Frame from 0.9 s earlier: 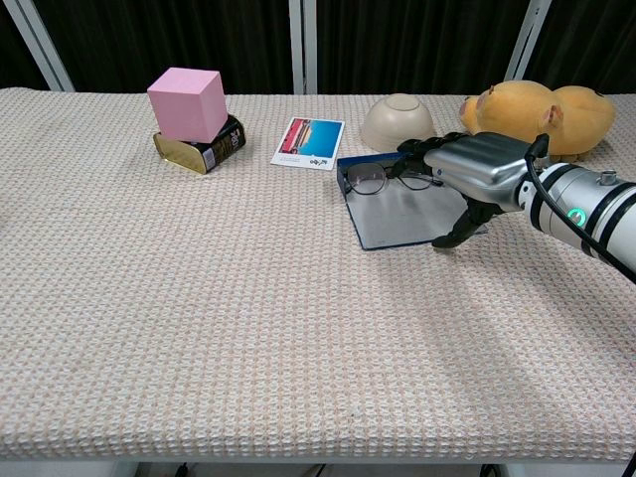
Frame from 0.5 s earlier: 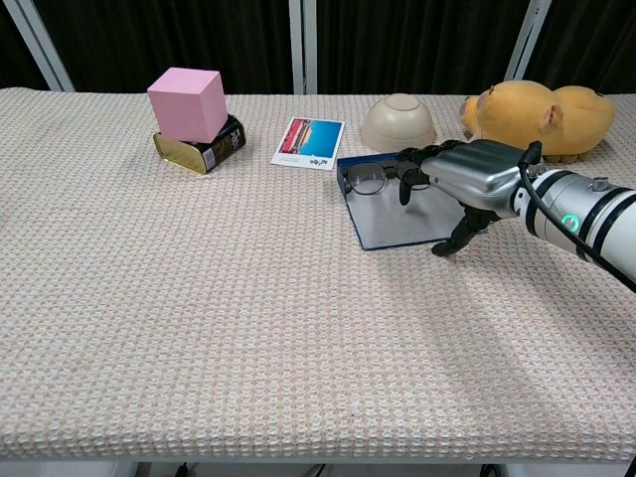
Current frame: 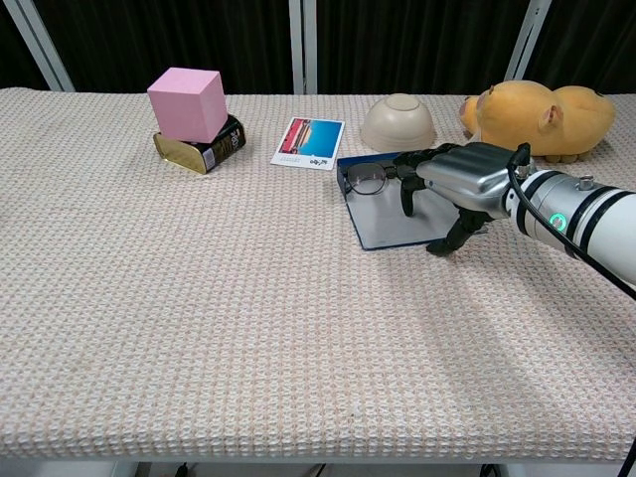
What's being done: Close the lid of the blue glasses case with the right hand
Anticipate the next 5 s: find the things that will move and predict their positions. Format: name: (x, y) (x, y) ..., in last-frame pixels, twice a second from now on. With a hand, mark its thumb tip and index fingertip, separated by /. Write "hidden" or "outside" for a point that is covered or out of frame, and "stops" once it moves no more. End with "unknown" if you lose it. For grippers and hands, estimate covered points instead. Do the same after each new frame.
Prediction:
blue glasses case: (408, 199) (406, 197) (399, 186) (398, 174) (399, 174) (428, 185) (477, 216) (471, 199) (480, 187) stops
black-framed glasses: (393, 178) (391, 176) (385, 169) (385, 164) (385, 164) (414, 180) (460, 211) hidden hidden hidden hidden
right robot hand: (428, 248)/(408, 214) (424, 245)/(405, 214) (405, 226)/(395, 205) (401, 201)/(393, 184) (401, 198)/(402, 188) (433, 210)/(442, 199) (495, 230)/(506, 217) (467, 193)/(478, 182) (481, 183)/(482, 164) (492, 180)/(481, 120) outside

